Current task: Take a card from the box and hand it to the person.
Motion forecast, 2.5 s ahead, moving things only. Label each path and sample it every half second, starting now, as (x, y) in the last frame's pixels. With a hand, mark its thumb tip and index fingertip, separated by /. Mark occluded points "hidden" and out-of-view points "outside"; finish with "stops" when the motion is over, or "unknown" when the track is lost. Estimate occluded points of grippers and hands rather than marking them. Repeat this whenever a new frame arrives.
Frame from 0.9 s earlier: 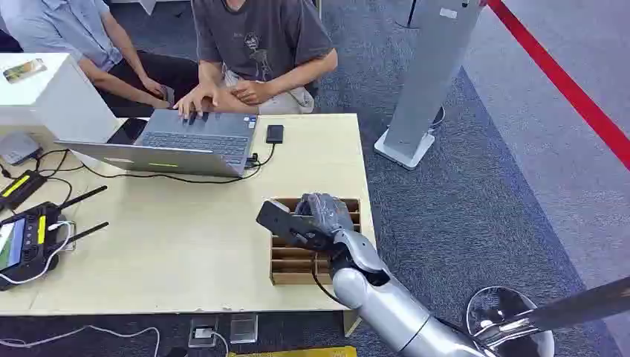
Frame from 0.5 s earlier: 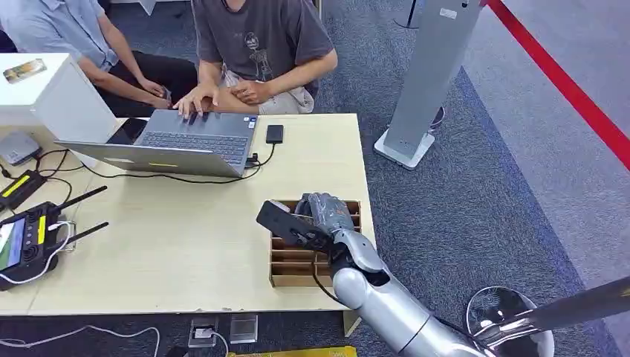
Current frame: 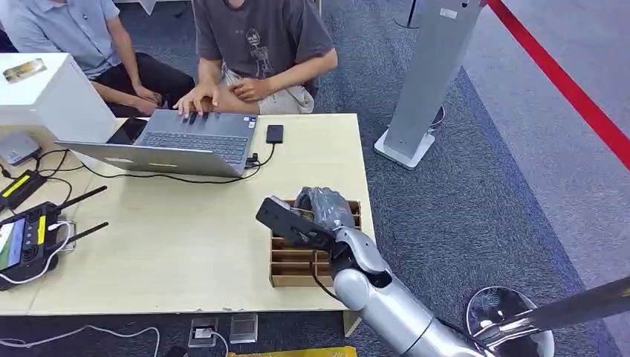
small yellow and white card: hidden (316, 185) (307, 146) (299, 123) (256, 82) (200, 40)
five-fingered robot hand: (295, 213)/(295, 204) (308, 186)/(307, 178) (299, 146)/(297, 137) (302, 132)/(304, 117) (307, 123)/(312, 100) (313, 122)/(318, 91)
left hand of person in dark T-shirt: (216, 105)/(201, 112) (214, 103)/(200, 109) (214, 103)/(202, 107) (212, 96)/(203, 102) (206, 73)/(203, 81) (198, 45)/(201, 54)
right hand of person in dark T-shirt: (229, 87)/(234, 92) (262, 65)/(258, 73) (288, 116)/(297, 125) (291, 111)/(298, 121) (257, 85)/(260, 93) (205, 50)/(203, 55)
left hand of person in blue shirt: (156, 104)/(156, 110) (126, 112)/(131, 118) outside outside (108, 89)/(112, 95) (117, 109)/(120, 114)
right hand of person in blue shirt: (147, 98)/(157, 102) (127, 106)/(135, 115) (115, 106)/(120, 114) (100, 86)/(103, 96) (79, 60)/(74, 68) (61, 36)/(47, 43)

